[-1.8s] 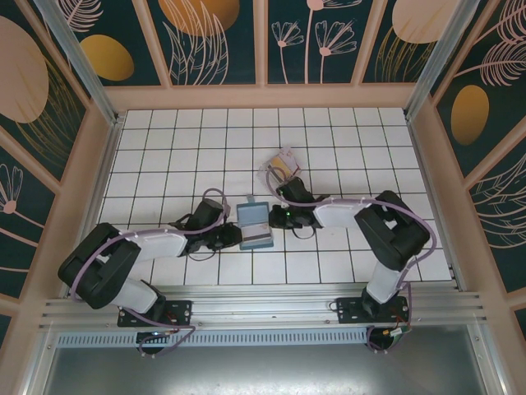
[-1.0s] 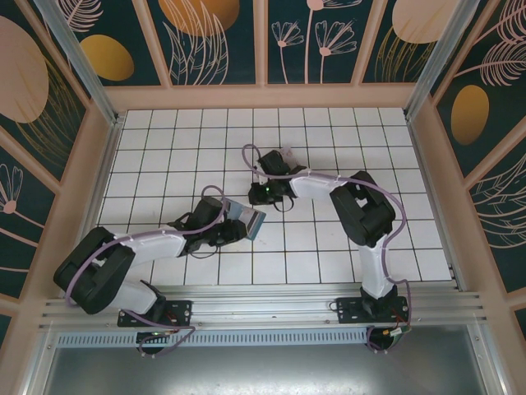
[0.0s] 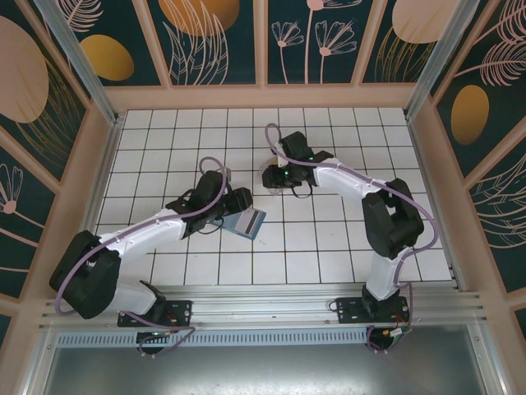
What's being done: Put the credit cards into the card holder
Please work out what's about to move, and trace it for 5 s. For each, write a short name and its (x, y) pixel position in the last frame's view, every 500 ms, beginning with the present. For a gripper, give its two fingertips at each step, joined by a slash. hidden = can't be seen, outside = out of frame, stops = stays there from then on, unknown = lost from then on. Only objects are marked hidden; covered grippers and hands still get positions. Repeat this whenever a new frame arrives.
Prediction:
robot's left gripper: (237, 200)/(249, 196) (249, 184)/(262, 180) (251, 180)/(263, 176) (256, 181)/(268, 176) (259, 181)/(270, 176) (260, 181)/(271, 177) (258, 182)/(270, 178) (261, 168)/(272, 164) (269, 173)/(276, 170) (274, 171)/(279, 169) (277, 167)/(277, 167)
robot's right gripper: (266, 182)/(274, 182) (290, 160)/(302, 160) (291, 152)/(302, 152) (288, 149)/(296, 149) (287, 151)/(294, 151) (288, 149)/(289, 149) (289, 142)/(289, 142) (296, 141)/(296, 141) (289, 156)/(289, 156) (285, 156)/(285, 156) (285, 155)/(286, 156)

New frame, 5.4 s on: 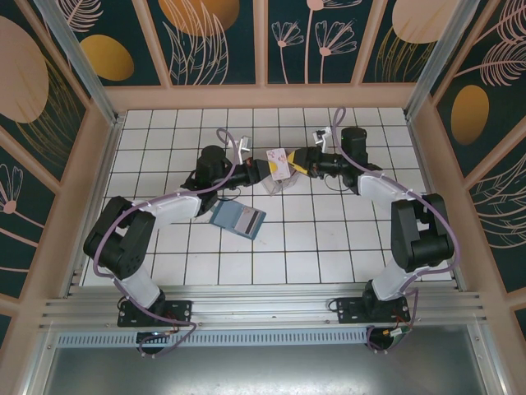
pale pink patterned credit card: (278, 164) (276, 162) (275, 162) (276, 163) (276, 164) (269, 175) (254, 201) (249, 209) (250, 214) stops
robot's left gripper: (275, 167)/(275, 167) (273, 165)/(274, 165) (272, 165)/(272, 165) (272, 165)/(272, 165) (273, 166)/(273, 166) (257, 173)/(262, 171) (213, 192)/(225, 190) (203, 200)/(216, 200) (214, 206)/(215, 206) (221, 225)/(222, 225) (219, 226)/(219, 226)
robot's right gripper: (287, 159)/(290, 163) (285, 157)/(287, 161) (285, 157)/(287, 161) (295, 153)/(297, 158) (279, 161)/(281, 164) (278, 171)/(278, 171) (258, 202)/(258, 203) (255, 206)/(255, 206) (254, 211)/(254, 211) (258, 212)/(258, 212) (252, 215)/(253, 215)

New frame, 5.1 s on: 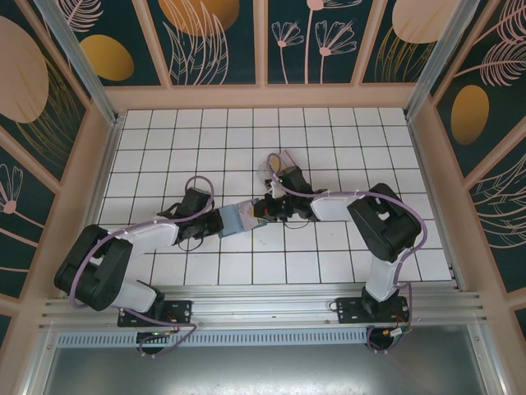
pale pink patterned credit card: (248, 215) (246, 214) (242, 212) (243, 213) (241, 213) (240, 214) (237, 215) (233, 216) (230, 216) (228, 217) (224, 216)
robot's right gripper: (252, 214)/(252, 215) (247, 212)/(247, 212) (246, 209)/(246, 209) (246, 211)/(246, 211) (242, 213)/(242, 214) (240, 214)/(240, 214) (234, 216)/(234, 216) (235, 217)/(240, 217) (238, 216)/(243, 216) (235, 213)/(236, 213) (234, 216)/(237, 216)

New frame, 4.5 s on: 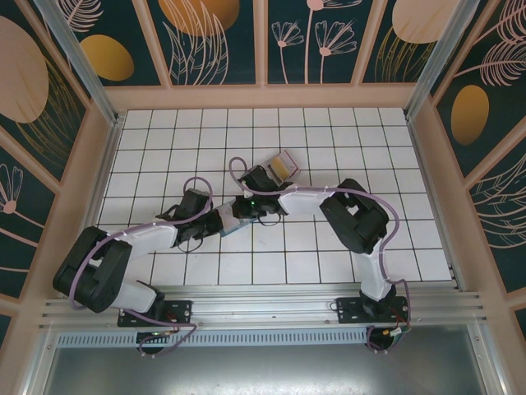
robot's left gripper: (219, 224)/(220, 224) (211, 221)/(212, 220) (210, 210)/(211, 209) (212, 209)/(213, 209) (213, 208)/(214, 208) (213, 207)/(214, 207) (213, 207)/(213, 207) (212, 207)/(213, 207) (212, 209)/(213, 209) (212, 210)/(213, 209) (214, 205)/(215, 205)
robot's right gripper: (235, 213)/(236, 213) (234, 216)/(237, 216) (232, 209)/(241, 209) (220, 211)/(231, 210) (218, 214)/(232, 213) (219, 214)/(231, 213) (222, 214)/(233, 214) (227, 213)/(236, 214) (228, 213)/(236, 215) (224, 213)/(235, 214) (220, 212)/(231, 214)

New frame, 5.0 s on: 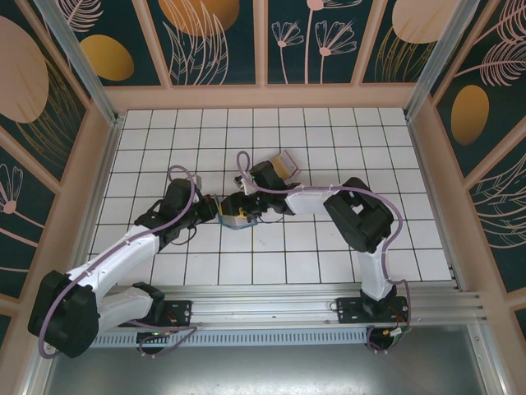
robot's left gripper: (214, 205)/(215, 205) (218, 203)/(218, 203) (217, 204)/(218, 203) (217, 203)/(218, 203) (217, 203)/(218, 203) (217, 203)/(218, 203) (217, 203)/(218, 203) (217, 203)/(218, 203) (211, 211)/(212, 211) (200, 226)/(201, 226) (195, 225)/(196, 225)
robot's right gripper: (220, 212)/(231, 214) (221, 212)/(231, 215) (227, 210)/(237, 212) (227, 211)/(237, 212) (227, 215)/(239, 213) (227, 217)/(239, 215) (228, 218)/(239, 216) (230, 216)/(242, 213) (241, 209)/(254, 208) (239, 200)/(252, 199) (241, 206)/(252, 205)

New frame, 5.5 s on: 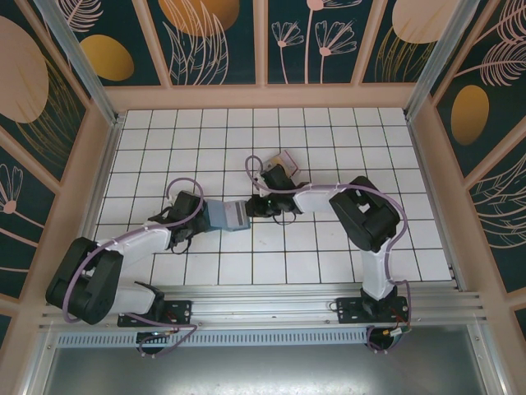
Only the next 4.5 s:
robot's left gripper: (197, 222)/(197, 222) (198, 217)/(202, 216) (197, 202)/(209, 198) (215, 179)/(227, 175) (244, 162)/(254, 157) (257, 169)/(267, 164) (257, 176)/(267, 171) stops
robot's right gripper: (247, 212)/(249, 212) (256, 216)/(259, 216) (265, 201)/(269, 201) (292, 166)/(299, 167) (294, 150)/(305, 152) (287, 157)/(300, 158) (284, 162)/(297, 162) (287, 161)/(300, 162) stops

